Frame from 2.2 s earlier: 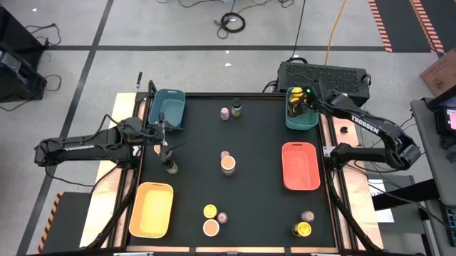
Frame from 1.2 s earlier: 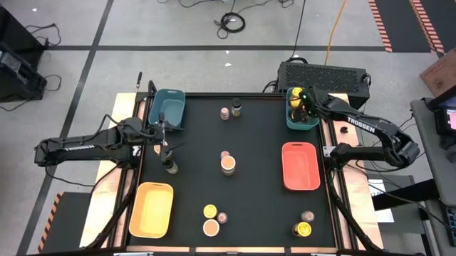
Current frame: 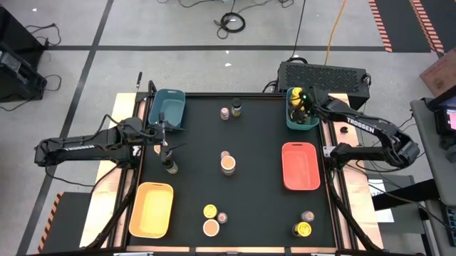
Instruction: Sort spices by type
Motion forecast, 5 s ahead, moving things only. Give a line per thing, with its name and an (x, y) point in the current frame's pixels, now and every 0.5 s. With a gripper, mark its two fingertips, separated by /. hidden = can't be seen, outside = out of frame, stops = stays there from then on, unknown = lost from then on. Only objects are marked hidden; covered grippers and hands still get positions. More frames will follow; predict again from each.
left gripper: (187, 129)/(187, 144) (187, 129)/(187, 144) (187, 130)/(187, 144) (188, 124)/(190, 138) (189, 119)/(192, 133) (189, 119)/(192, 133) (189, 119)/(192, 133) (189, 119)/(192, 133) (189, 120)/(192, 133) (190, 122)/(192, 136) (191, 124)/(192, 138)
right gripper: (301, 102)/(298, 117) (292, 102)/(288, 118) (288, 111)/(286, 127) (288, 111)/(287, 127) (288, 110)/(287, 127) (286, 110)/(285, 126) (287, 108)/(285, 124) (285, 107)/(284, 123) (281, 114)/(281, 130) (279, 148)/(283, 164) (277, 183)/(286, 197)

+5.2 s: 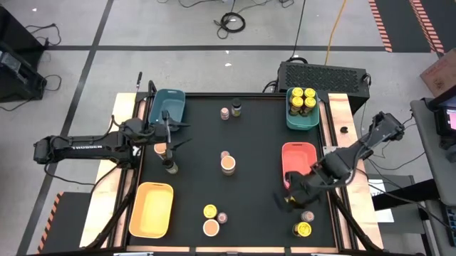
yellow-lidded spice jar: (302, 230) (302, 230) (302, 230) (302, 230) (302, 230) (302, 230) (302, 230) (299, 228) (289, 216) (275, 173) (261, 130)
right gripper: (276, 196)/(286, 210) (279, 208)/(291, 221) (282, 220)/(295, 232) (287, 226)/(302, 237) (291, 227)/(305, 239) (293, 228)/(303, 238) (294, 228)/(303, 237) (291, 226)/(299, 235) (281, 213)/(289, 223) (270, 169)/(275, 180) (259, 125)/(261, 137)

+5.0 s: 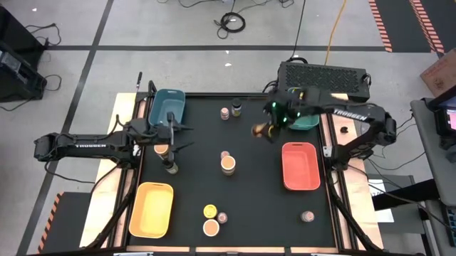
yellow-lidded spice jar: (261, 130) (293, 102) (299, 102) (301, 106) (303, 111) (306, 115) stops
right gripper: (259, 125)/(261, 137) (291, 98)/(289, 110) (297, 97)/(294, 109) (299, 102)/(297, 113) (302, 107)/(299, 117) (304, 111)/(302, 122) (305, 112)/(303, 123) (305, 112)/(303, 123) (304, 109)/(301, 124) (297, 105)/(294, 121) (274, 106)/(272, 122)

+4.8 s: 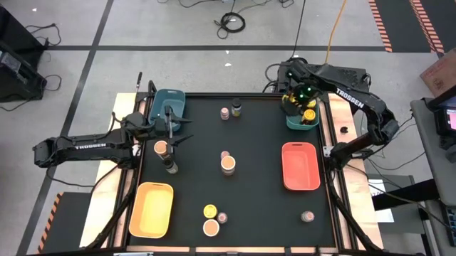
right gripper: (287, 101)/(285, 117) (255, 114)/(254, 129) (236, 139)/(238, 154) (216, 165)/(223, 179) (202, 188)/(213, 201) (205, 201)/(219, 214) (204, 204)/(216, 214) (203, 205)/(215, 215) (203, 205)/(215, 214) (203, 204)/(215, 213) (202, 198)/(213, 209)

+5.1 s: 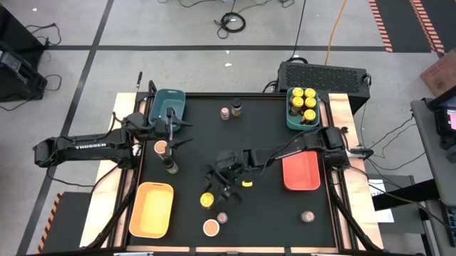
yellow-lidded spice jar: (207, 201) (229, 151) (268, 111) (286, 108) (294, 110) (295, 113) (295, 114) (296, 114) (296, 115) hidden (297, 115)
right gripper: (202, 194)/(212, 206) (225, 143)/(232, 156) (269, 105)/(266, 117) (287, 103)/(283, 115) (294, 105)/(290, 116) (295, 108)/(291, 119) (295, 109)/(290, 121) (293, 104)/(288, 118) (282, 100)/(275, 114) (264, 106)/(258, 115) (247, 117)/(242, 128)

